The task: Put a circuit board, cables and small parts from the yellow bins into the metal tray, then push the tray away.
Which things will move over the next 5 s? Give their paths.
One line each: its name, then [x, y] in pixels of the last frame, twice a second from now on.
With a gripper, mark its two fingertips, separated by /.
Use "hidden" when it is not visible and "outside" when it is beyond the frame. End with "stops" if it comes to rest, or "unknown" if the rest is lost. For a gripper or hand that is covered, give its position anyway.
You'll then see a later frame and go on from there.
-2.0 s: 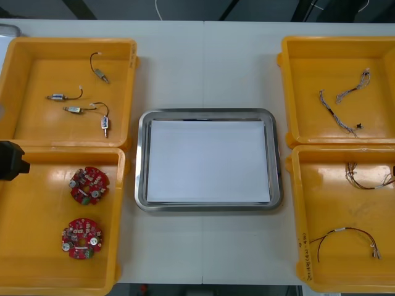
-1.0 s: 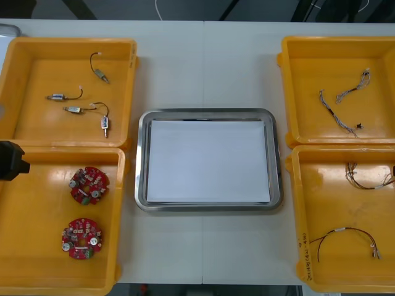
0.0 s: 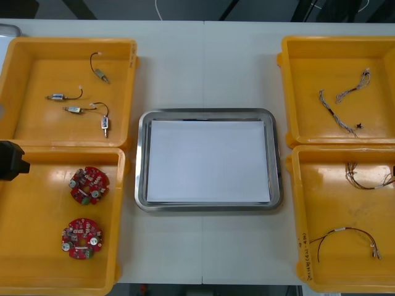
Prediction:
robot's left gripper: [26, 170]/[1, 170] [26, 170]/[1, 170] [26, 170]/[1, 170] [26, 170]/[1, 170] [26, 175]/[1, 176] [28, 179]/[4, 179] [30, 206]/[5, 205] [52, 214]/[29, 212] [62, 228]/[40, 226] [68, 232]/[47, 230] [68, 235]/[47, 233]
robot's right gripper: [394, 172]/outside [394, 172]/outside [394, 172]/outside [394, 172]/outside [394, 166]/outside outside [392, 164]/outside [391, 167]/outside [387, 180]/outside [377, 176]/[389, 195] [374, 171]/[384, 190]

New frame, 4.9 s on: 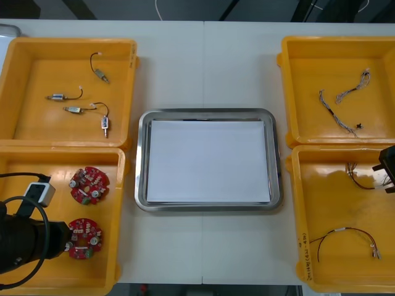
round red circuit board: [82, 239] [82, 239] [82, 239] [82, 239] [82, 239] [82, 237] [68, 235] [46, 216] [71, 181] [101, 167] [136, 168]
red and black cable: [372, 179] [372, 179] [372, 179] [372, 179] [371, 178] [370, 178] [380, 172] [379, 154] [389, 162] stops
robot's left gripper: [68, 234]/[47, 232] [75, 244]/[54, 241] [74, 247]/[54, 244] [78, 250]/[58, 247] [72, 249]/[61, 247] [70, 246]/[64, 245] [56, 245]/[49, 244] [31, 227]/[24, 227] [47, 182]/[40, 180] [95, 175]/[89, 172] [126, 172]/[120, 170]
robot's right gripper: [375, 171]/[385, 190] [367, 173]/[377, 191] [364, 173]/[374, 191] [361, 175]/[369, 192] [364, 181]/[367, 188] [366, 186]/[366, 186] [387, 181]/[388, 181] [385, 162]/[385, 162] outside outside outside

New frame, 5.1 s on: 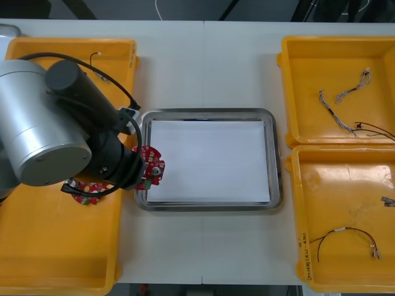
round red circuit board: [143, 168] [165, 168] [175, 176] stops
red and black cable: [390, 161] [377, 164] [374, 167] [373, 168] [373, 168] [368, 169] [349, 173] [304, 182] [272, 188] [256, 189] [247, 186]
robot's left gripper: [130, 176]/[124, 174] [153, 176]/[147, 174] [166, 184]/[160, 183] [175, 187]/[155, 183] [171, 181]/[151, 179] [150, 146]/[128, 148] [105, 119]/[82, 125] [63, 103]/[41, 112] [50, 94]/[29, 105] [46, 77]/[30, 91] [50, 72]/[38, 88]
robot's right gripper: outside outside outside [394, 171]/[394, 170] [394, 170]/[394, 170] [393, 171]/[393, 170] [367, 171]/[367, 171] [324, 176]/[324, 176] [278, 184]/[278, 183] [273, 181]/[273, 181] [257, 173]/[257, 173]

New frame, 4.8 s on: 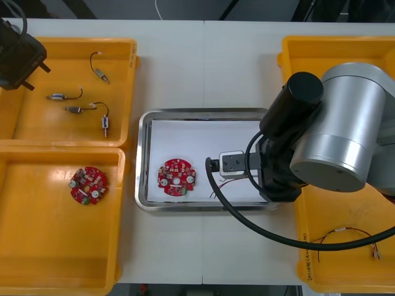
red and black cable: [251, 187] [242, 184] [239, 180] [237, 177] stops
small metal solenoid with wire: [62, 96] [62, 96] [62, 97] [62, 98] [62, 97] [60, 93] [57, 79] [59, 67] [94, 83] [134, 112] [155, 134]
robot's left gripper: [47, 73]/[34, 89] [56, 75]/[45, 91] [67, 89]/[56, 103] [69, 94]/[59, 105] [66, 98]/[62, 102] [64, 93]/[61, 97] [49, 73]/[44, 78] [61, 66]/[54, 71] [104, 73]/[96, 76] [139, 113]/[131, 114] [161, 134]/[155, 135]
robot's right gripper: [263, 176]/[263, 176] [250, 173]/[250, 172] [247, 171]/[247, 171] [247, 175]/[247, 162] [251, 179]/[251, 159] [265, 167]/[266, 146] [261, 130]/[265, 108] [299, 95]/[308, 73] [356, 68]/[373, 49] [383, 75]/outside outside

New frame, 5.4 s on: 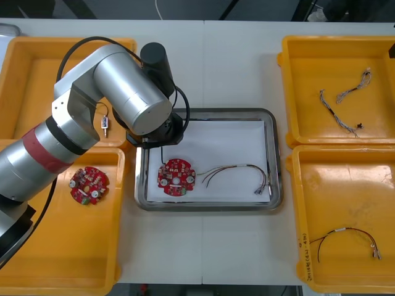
robot's left gripper: [166, 141]/[160, 141] [170, 142]/[164, 142] [177, 142]/[158, 144] [170, 132]/[150, 136] [147, 114]/[127, 123] [111, 91]/[92, 104] [83, 85]/[66, 101] [74, 87]/[60, 103] [72, 90]/[60, 106] [75, 100]/[65, 115] [79, 105]/[69, 119]
robot's right gripper: [391, 58]/outside [374, 52]/outside [361, 60]/[377, 73] [351, 70]/[364, 85] [345, 74]/[357, 89] [348, 64]/[359, 80] [343, 80]/[353, 96] [345, 89]/[353, 104] [338, 95]/[345, 110] [336, 94]/[342, 110] [338, 102]/[339, 104]

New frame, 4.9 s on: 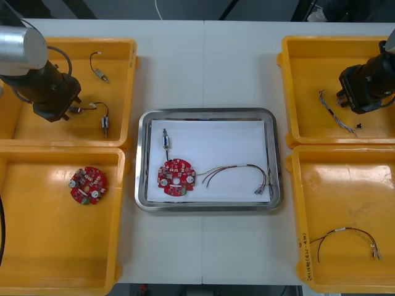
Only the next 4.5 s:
small metal solenoid with wire: [78, 109] [77, 110] [78, 109] [75, 103] [75, 96] [83, 91] [93, 90] [100, 92] stops
grey wire bundle: [355, 87] [355, 88] [361, 80] [369, 69] [374, 53] [376, 28] [353, 23] [313, 34] [284, 61] [259, 92]
robot's left gripper: [79, 104]/[69, 119] [80, 107]/[73, 118] [79, 110]/[77, 114] [78, 102]/[75, 107] [73, 94]/[69, 98] [85, 89]/[79, 93] [100, 84]/[94, 87] [106, 86]/[100, 89] stops
robot's right gripper: [337, 99]/[340, 106] [338, 103]/[339, 103] [347, 97]/[347, 97] [357, 82]/[357, 82] [367, 73]/[367, 73] [371, 42]/[371, 42] [363, 39]/[363, 40] [319, 51]/[319, 51] [286, 73]/[287, 73] [272, 102]/[273, 102]

